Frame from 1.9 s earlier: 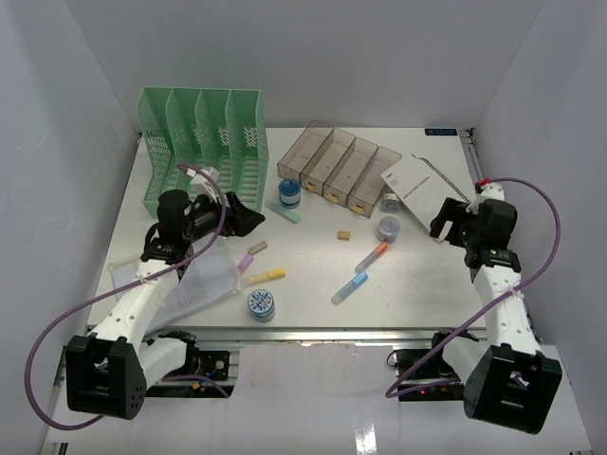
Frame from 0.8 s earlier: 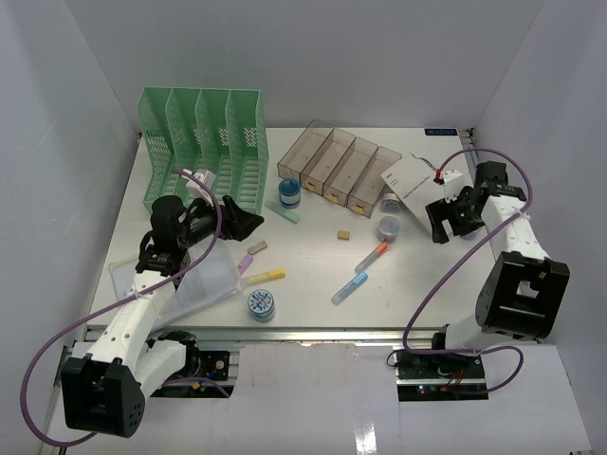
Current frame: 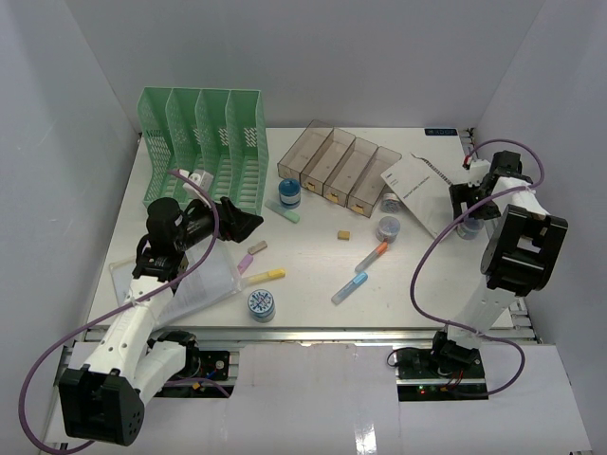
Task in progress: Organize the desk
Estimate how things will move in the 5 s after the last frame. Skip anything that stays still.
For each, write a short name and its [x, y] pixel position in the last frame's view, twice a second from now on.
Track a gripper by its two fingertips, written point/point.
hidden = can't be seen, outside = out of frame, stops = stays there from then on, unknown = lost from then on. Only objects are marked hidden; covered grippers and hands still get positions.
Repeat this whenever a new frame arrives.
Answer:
clear tub of pastel paper clips: [469, 227] [468, 229] [462, 219] [393, 189] [366, 191] [365, 195] [365, 195] hidden hidden hidden hidden
robot's left gripper: [242, 211]/[262, 218] [243, 212]/[263, 219] [244, 213]/[264, 220] [249, 216]/[267, 222] [251, 219]/[268, 225] [266, 224]/[281, 233] [343, 226]/[363, 238] [374, 220]/[398, 232] [377, 220]/[401, 234] [378, 222]/[398, 234] [379, 221]/[397, 231]
robot's right gripper: [456, 222]/[484, 218] [458, 224]/[480, 221] [453, 222]/[473, 219] [372, 193]/[385, 181] [359, 189]/[372, 179] [361, 183]/[380, 169] [429, 219]/[445, 218] [433, 223]/[450, 220] stops

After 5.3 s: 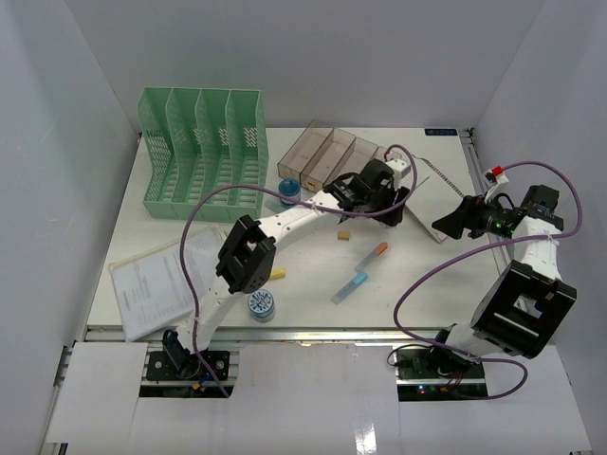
clear tub of pastel paper clips: [391, 216] [348, 153] [364, 158] [369, 163] [374, 169] [378, 173] [378, 176] stops
white spiral notebook: [428, 194] [428, 194] [428, 194] [431, 196] [435, 197] [438, 198] stops
robot's left gripper: [381, 208]/[399, 217] [334, 144]/[353, 146] [355, 155]/[372, 156] [359, 161]/[375, 162] [365, 165]/[381, 165] [370, 169]/[385, 168] [368, 167]/[386, 166] [365, 165]/[384, 163] [319, 165]/[343, 172] [258, 215]/[285, 230] [252, 214]/[280, 229]
robot's right gripper: [433, 223]/[449, 219] [433, 223]/[449, 219] [432, 224]/[448, 221] [432, 224]/[448, 221] [432, 224]/[448, 221] [432, 224]/[448, 221] [432, 224]/[448, 221] [431, 227]/[446, 224] [398, 212]/[416, 215] [390, 198]/[408, 211] [387, 191]/[404, 206]

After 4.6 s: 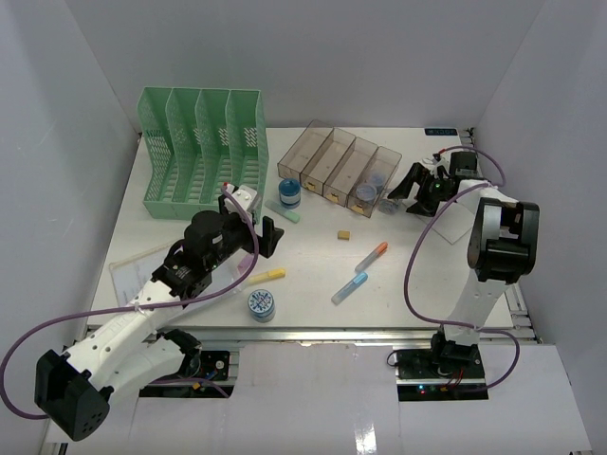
clear tub with silvery clips: [389, 202] [391, 202] [392, 207] [406, 176] [397, 161] [386, 162] stops
robot's left gripper: [255, 215]/[282, 230] [252, 216]/[280, 231] [252, 216]/[280, 231] [253, 217]/[281, 232] [254, 218]/[281, 234] [255, 220]/[281, 236] [259, 222]/[285, 239] [279, 224]/[300, 233] [287, 185]/[315, 188] [282, 181]/[308, 190] [274, 179]/[299, 188]
robot's right gripper: [389, 196]/[407, 210] [387, 191]/[402, 205] [387, 197]/[398, 208] [403, 173]/[413, 181] [391, 137]/[403, 142] [384, 149]/[402, 157] [381, 166]/[397, 165] [376, 224]/[391, 203] [386, 228]/[402, 205] stops

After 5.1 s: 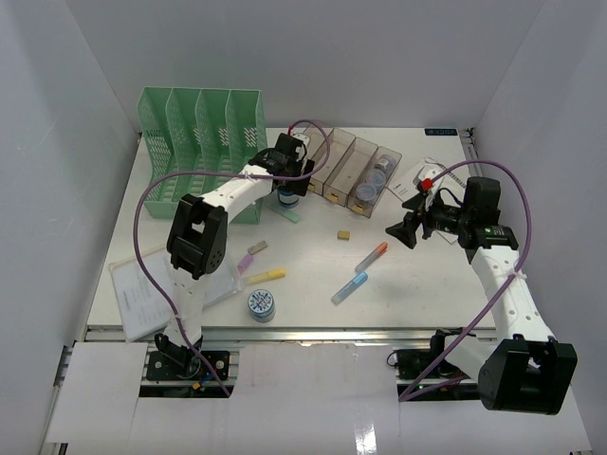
blue jar with plain top: [288, 192] [289, 192] [310, 181] [336, 161] [348, 152] [350, 155] [352, 165] stops
robot's left gripper: [275, 181]/[300, 189] [279, 186]/[299, 192] [291, 184]/[311, 189] [325, 143]/[345, 147] [335, 142]/[353, 144] [336, 147]/[354, 149] [336, 158]/[354, 158] [334, 156]/[356, 156] [322, 144]/[347, 149] [239, 209]/[268, 222] [188, 220]/[223, 225]
robot's right gripper: [386, 229]/[401, 205] [386, 228]/[402, 205] [387, 228]/[403, 205] [389, 227]/[405, 204] [391, 226]/[407, 204] [392, 226]/[409, 204] [392, 226]/[409, 204] [392, 227]/[408, 205] [381, 239]/[392, 215] [302, 298]/[299, 267] [274, 324]/[267, 294]

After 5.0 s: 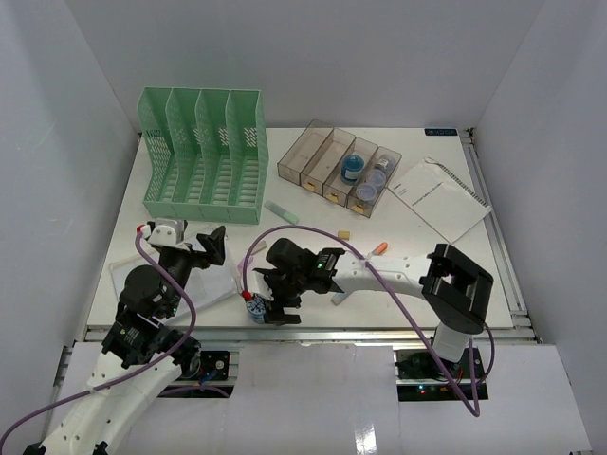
blue jar with patterned lid: [259, 307] [259, 308] [259, 308] [294, 239] [332, 179] [342, 175] [342, 179] stops
robot's left gripper: [188, 220]/[223, 225] [184, 221]/[219, 225] [179, 223]/[214, 225] [177, 223]/[213, 225] [182, 223]/[217, 226] [187, 223]/[222, 228] [215, 224]/[247, 236] [277, 252]/[293, 263] [338, 268]/[354, 283] [340, 276]/[353, 289] [342, 281]/[348, 286]
robot's right gripper: [275, 324]/[268, 294] [263, 320]/[256, 290] [260, 319]/[255, 295] [285, 264]/[286, 240] [331, 168]/[347, 157] [337, 174]/[353, 167] [335, 177]/[356, 164] [351, 231]/[355, 201] [374, 250]/[380, 221] [381, 245]/[389, 218] [383, 244]/[392, 218]

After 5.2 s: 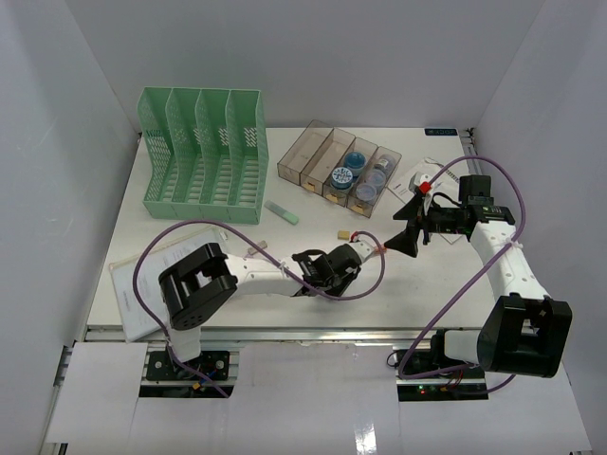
blue highlighter: hidden [320, 228] [335, 150] hidden hidden [319, 166] stops
orange-capped highlighter: [367, 254] [367, 253] [367, 253] [367, 253] [367, 253] [367, 253] [367, 253] [367, 254] [363, 250] [356, 242] [355, 234]
robot's left gripper: [336, 283]/[341, 288] [309, 213]/[316, 215] [329, 146]/[336, 148] [319, 146]/[326, 149] [317, 157]/[335, 164] [294, 185]/[317, 199] [265, 215]/[289, 231] [264, 214]/[288, 232] [279, 227]/[297, 244] [309, 226]/[321, 227] [340, 220]/[351, 220]
robot's right gripper: [384, 243]/[392, 217] [385, 242]/[394, 217] [386, 241]/[395, 215] [386, 241]/[395, 215] [385, 252]/[391, 224] [367, 271]/[360, 239] [367, 264]/[363, 241] [367, 259]/[365, 249] [361, 256]/[361, 251] [348, 241]/[349, 236] [348, 232]/[350, 228]

